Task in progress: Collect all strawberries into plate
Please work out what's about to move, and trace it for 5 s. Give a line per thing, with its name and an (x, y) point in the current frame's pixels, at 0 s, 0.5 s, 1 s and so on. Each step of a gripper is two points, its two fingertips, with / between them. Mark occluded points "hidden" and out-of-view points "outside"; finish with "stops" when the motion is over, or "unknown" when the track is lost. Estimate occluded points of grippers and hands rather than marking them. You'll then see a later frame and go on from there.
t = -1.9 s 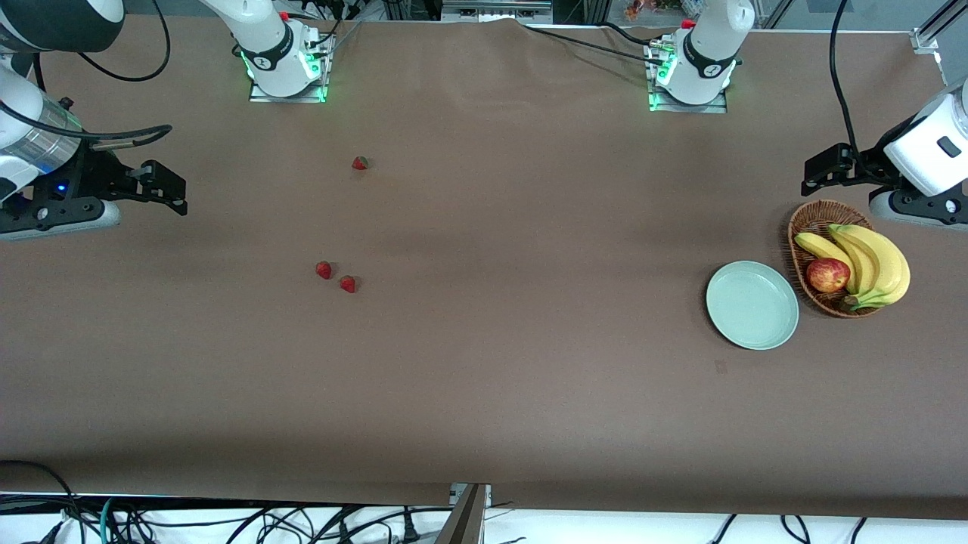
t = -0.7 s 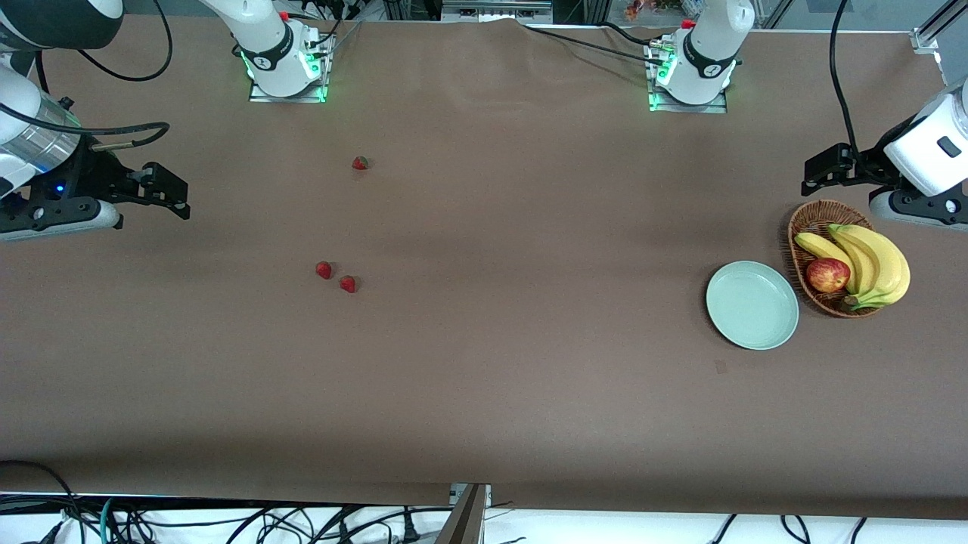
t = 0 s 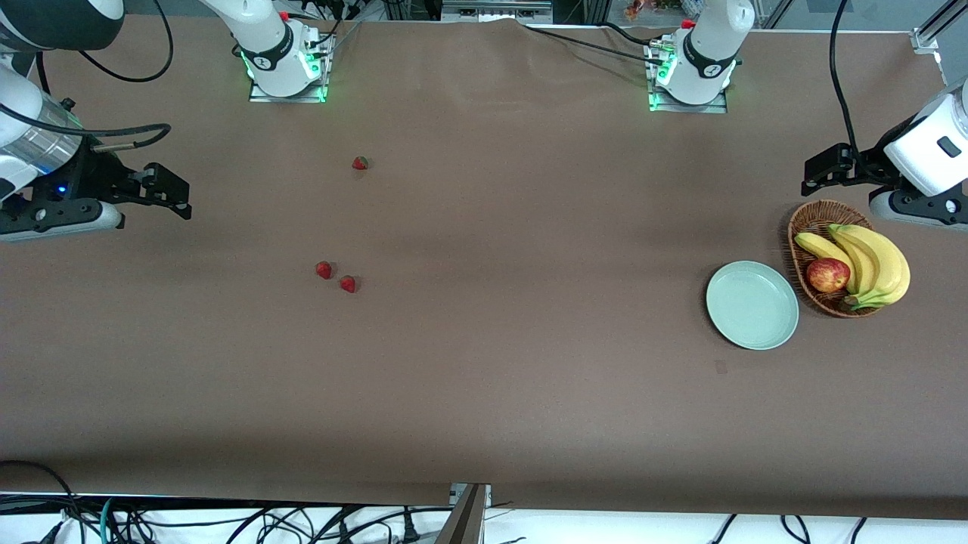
robot's left gripper: (804, 190)/(866, 200) (804, 190)/(866, 200) (804, 190)/(866, 200) (804, 190)/(866, 200) (804, 190)/(866, 200) (804, 190)/(866, 200) (804, 190)/(866, 200) (801, 194)/(862, 204) (796, 204)/(855, 213) (787, 215)/(843, 223) (779, 217)/(835, 227)
robot's right gripper: (128, 225)/(188, 216) (189, 204)/(242, 191) (305, 194)/(349, 191) (348, 169)/(387, 174) (341, 167)/(377, 174) (342, 168)/(375, 175) (352, 172)/(377, 176) (350, 165)/(369, 168) stops

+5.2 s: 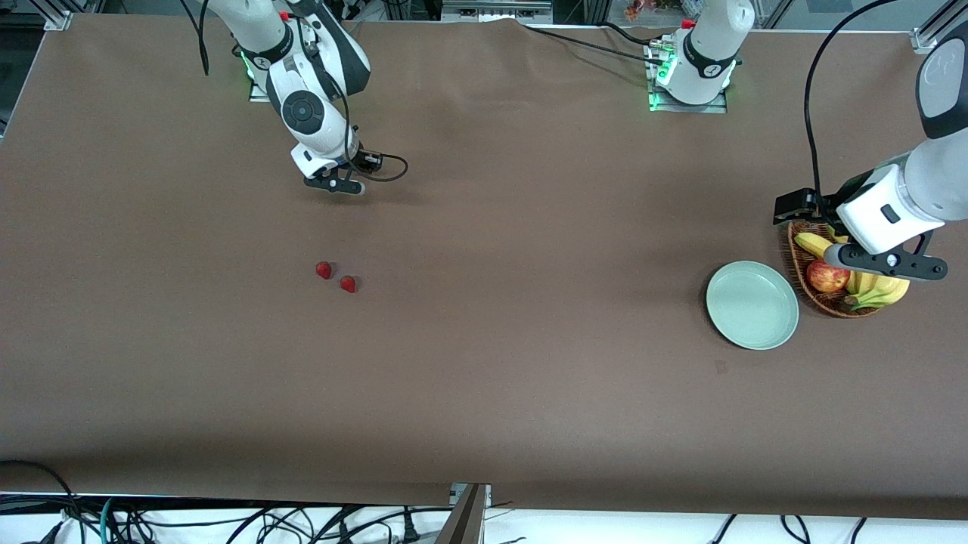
red strawberry: hidden hidden hidden hidden hidden (617, 257) hidden (649, 283) hidden hidden hidden
robot's left gripper: (777, 218)/(833, 228) (772, 221)/(827, 231) (759, 239)/(811, 249) (728, 290)/(777, 299) (685, 323)/(729, 334) (669, 320)/(712, 329) (640, 303)/(680, 311) (635, 278)/(673, 284) (634, 274)/(667, 277) (636, 278)/(662, 279) (644, 282)/(657, 283)
robot's right gripper: (356, 169)/(368, 171) (381, 190)/(394, 192) (443, 222)/(457, 225) (524, 224)/(537, 229) (580, 232)/(591, 238) (590, 231)/(605, 240) (576, 231)/(604, 246) (520, 231)/(555, 244) (445, 242)/(483, 250) (351, 277)/(390, 276) (328, 292)/(361, 288)

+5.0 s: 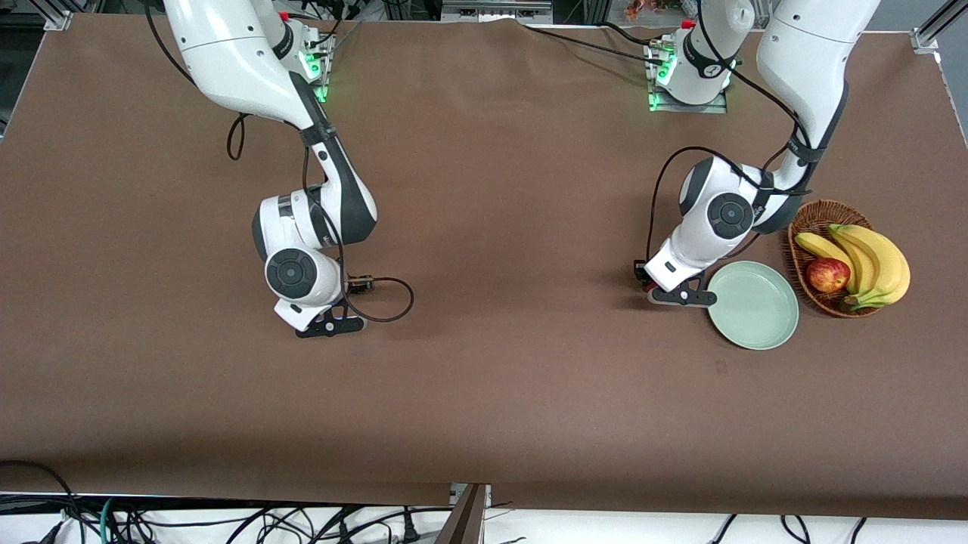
red strawberry: hidden (718, 310) (736, 310) (765, 311) hidden hidden hidden (780, 316) stops
red strawberry: hidden hidden hidden hidden hidden (495, 260) (579, 273) (628, 281) (628, 281) hidden hidden
robot's left gripper: (644, 282)/(657, 283) (681, 302)/(695, 303) (751, 306)/(765, 309) (768, 299)/(788, 305) (756, 296)/(796, 309) (721, 300)/(760, 311) (687, 295)/(726, 302) (657, 288)/(695, 292) (625, 279)/(662, 281) (617, 282)/(652, 279) (618, 282)/(640, 279)
robot's right gripper: (328, 292)/(361, 288) (337, 286)/(360, 284) (341, 286)/(357, 284) (349, 284)/(362, 283) (400, 271)/(412, 272) (489, 260)/(500, 265) (581, 257)/(594, 270) (560, 260)/(585, 282) (478, 259)/(515, 274) (366, 279)/(406, 281) (304, 281)/(342, 275)

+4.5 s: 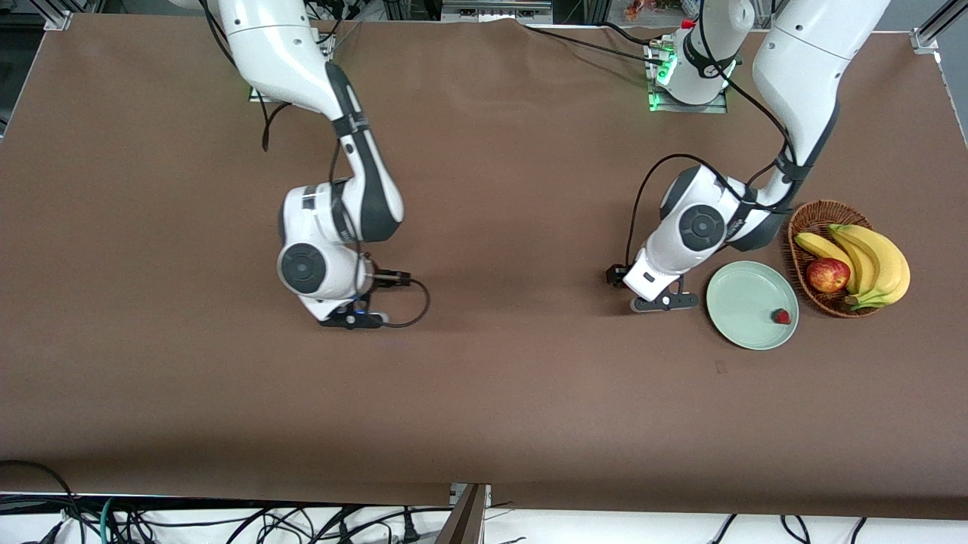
robot's left gripper: (615, 281)/(650, 279) (619, 282)/(639, 279) (631, 289)/(645, 287) (701, 304)/(716, 305) (742, 302)/(761, 306) (723, 304)/(765, 313) (714, 305)/(756, 313) stops
robot's right gripper: (359, 280)/(399, 281) (300, 281)/(338, 275) (295, 276)/(328, 270) (297, 274)/(330, 268) (302, 268)/(334, 263) (306, 267)/(333, 263) (310, 266)/(333, 263) (314, 265)/(335, 262) stops

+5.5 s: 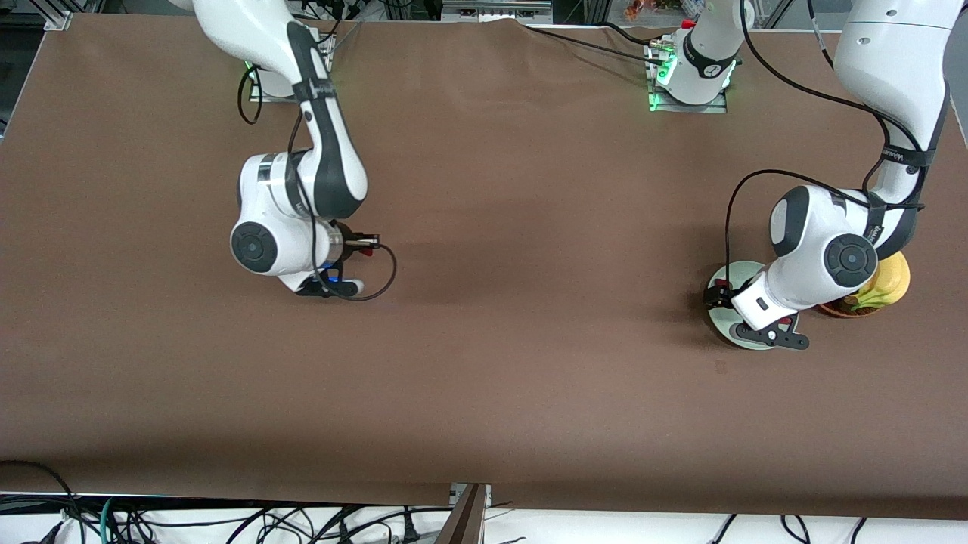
red strawberry: (368, 246) (430, 232) (502, 228) (562, 262) (610, 302) (610, 302) hidden hidden hidden hidden hidden
robot's left gripper: (709, 305)/(751, 313) (696, 303)/(737, 310) (692, 303)/(733, 310) (692, 303)/(733, 310) (692, 303)/(733, 310) (672, 301)/(713, 306) (608, 298)/(650, 300) (589, 304)/(629, 306) (584, 300)/(622, 303) (590, 296)/(621, 299) (601, 298)/(617, 299)
robot's right gripper: (358, 241)/(372, 241) (418, 222)/(432, 225) (492, 219)/(505, 225) (567, 228)/(579, 237) (587, 229)/(606, 245) (575, 227)/(597, 243) (526, 226)/(559, 246) (466, 227)/(506, 244) (446, 234)/(487, 246) (435, 236)/(476, 249) (434, 236)/(475, 248)

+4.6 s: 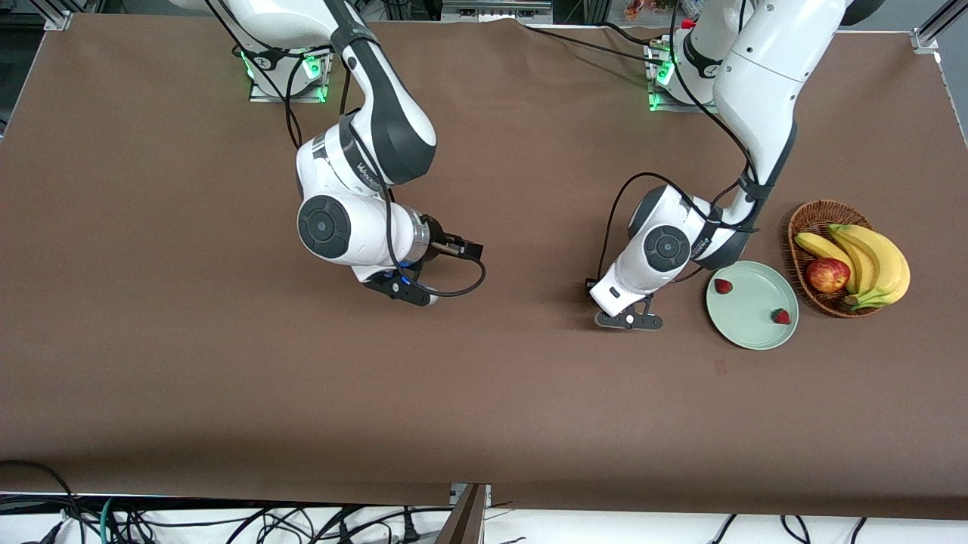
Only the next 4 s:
red strawberry: hidden hidden (749, 313) (747, 303) (750, 290) stops
robot's left gripper: (594, 297)/(619, 299) (607, 301)/(623, 302) (699, 312)/(715, 316) (745, 296)/(761, 303) (741, 285)/(773, 297) (784, 282)/(834, 300) (818, 262)/(876, 274) (833, 204)/(893, 207) (830, 202)/(890, 205)
robot's right gripper: (433, 237)/(475, 249) (431, 238)/(473, 250) (390, 249)/(434, 260) (306, 213)/(359, 216) (211, 185)/(268, 179) (138, 184)/(198, 173) (135, 180)/(197, 169) (132, 193)/(194, 183) (122, 192)/(187, 181)

